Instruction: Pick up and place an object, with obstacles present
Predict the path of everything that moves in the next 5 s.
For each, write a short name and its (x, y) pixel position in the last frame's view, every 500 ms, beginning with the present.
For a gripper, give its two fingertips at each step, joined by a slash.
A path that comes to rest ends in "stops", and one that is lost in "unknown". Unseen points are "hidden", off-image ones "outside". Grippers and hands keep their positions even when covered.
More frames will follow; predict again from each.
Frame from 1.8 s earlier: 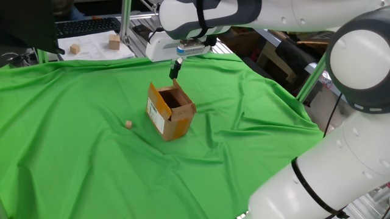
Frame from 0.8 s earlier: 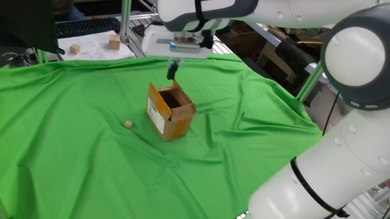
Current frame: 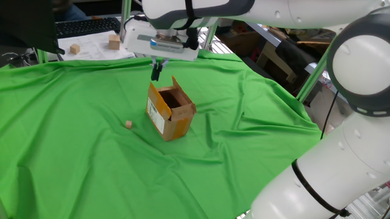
gripper: (154, 79)/(154, 79) (149, 79)/(149, 79) (149, 79)/(149, 79) (149, 79)/(149, 79) (148, 79)/(148, 79) (144, 83)/(144, 83) (137, 89)/(137, 89) (132, 99)/(132, 99) (129, 105)/(129, 105) (127, 111)/(127, 111) (127, 115)/(127, 115)

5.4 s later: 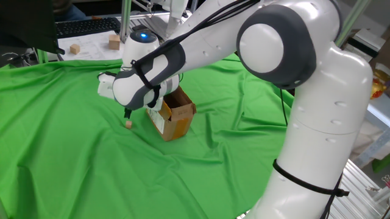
gripper: (127, 117)/(127, 117) (127, 119)/(127, 119) (128, 120)/(128, 120) (128, 121)/(128, 121) (128, 121)/(128, 121) (128, 122)/(128, 122) (128, 122)/(128, 122) (128, 122)/(128, 122) (138, 128)/(118, 118) stops

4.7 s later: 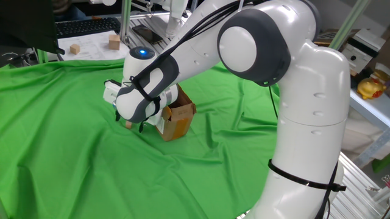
small wooden cube: (129, 125) (129, 125) (129, 125) (129, 125) (129, 125) (129, 125) (128, 123) (128, 117) (131, 107) (135, 99) (140, 93)
gripper: (139, 130)/(119, 120) (139, 130)/(119, 121) (139, 130)/(119, 121) (139, 130)/(119, 121) (139, 130)/(119, 121) (139, 130)/(119, 121) (131, 126)/(127, 125) (131, 118)/(127, 116) (131, 111)/(128, 110) (136, 100)/(132, 99) (142, 94)/(138, 93)

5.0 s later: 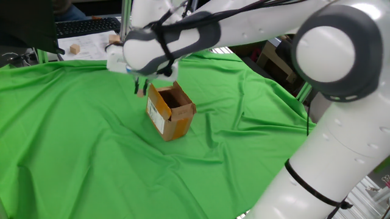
small wooden cube: (140, 93) (148, 86) (155, 79) (159, 75) (161, 74) (161, 74) (161, 74) (167, 74) (176, 73) (184, 72) (187, 77)
gripper: (141, 95)/(137, 94) (150, 87)/(146, 86) (155, 81)/(151, 81) (159, 75)/(155, 75) (162, 73)/(159, 73) (163, 73)/(159, 73) (163, 73)/(159, 73) (163, 73)/(159, 73) (176, 72)/(172, 72) (186, 71)/(183, 71) (194, 73)/(191, 74)

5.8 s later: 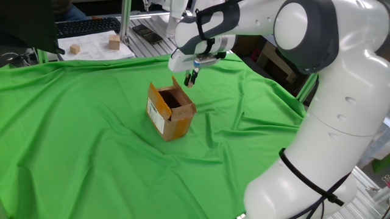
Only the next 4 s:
gripper: (190, 84)/(188, 85) (188, 87)/(185, 87) (186, 89)/(184, 90) (186, 90)/(183, 91) (186, 90)/(183, 91) (193, 88)/(176, 93) (196, 84)/(178, 88) (199, 79)/(180, 82) (195, 78)/(175, 81)

